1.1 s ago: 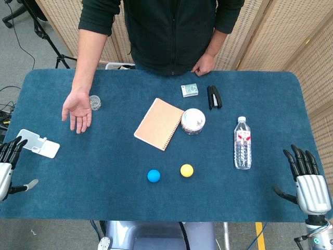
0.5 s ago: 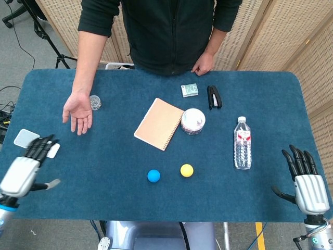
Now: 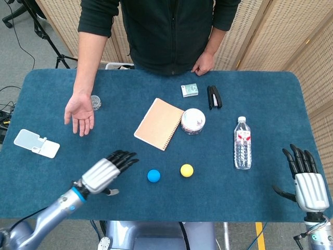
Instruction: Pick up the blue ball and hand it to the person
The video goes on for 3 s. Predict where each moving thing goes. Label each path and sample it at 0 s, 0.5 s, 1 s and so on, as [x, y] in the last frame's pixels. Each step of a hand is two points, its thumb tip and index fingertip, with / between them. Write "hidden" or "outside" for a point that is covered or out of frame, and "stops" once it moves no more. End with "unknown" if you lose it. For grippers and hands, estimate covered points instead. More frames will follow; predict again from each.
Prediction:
blue ball: [153, 176] [153, 176] [153, 175] [145, 165] [113, 137] [85, 126] [80, 128]
left robot hand: [118, 192]/[138, 160] [143, 191]/[160, 168] [149, 187]/[161, 171] [144, 172]/[152, 161] [114, 145]/[120, 131] [90, 134]/[92, 119] [87, 136]/[87, 118]
human hand on the left: [66, 123]/[75, 133] [68, 126]/[77, 136] [69, 130]/[78, 139] [70, 132]/[78, 141] [69, 131]/[78, 140] [67, 128]/[75, 140] [64, 124]/[71, 139]

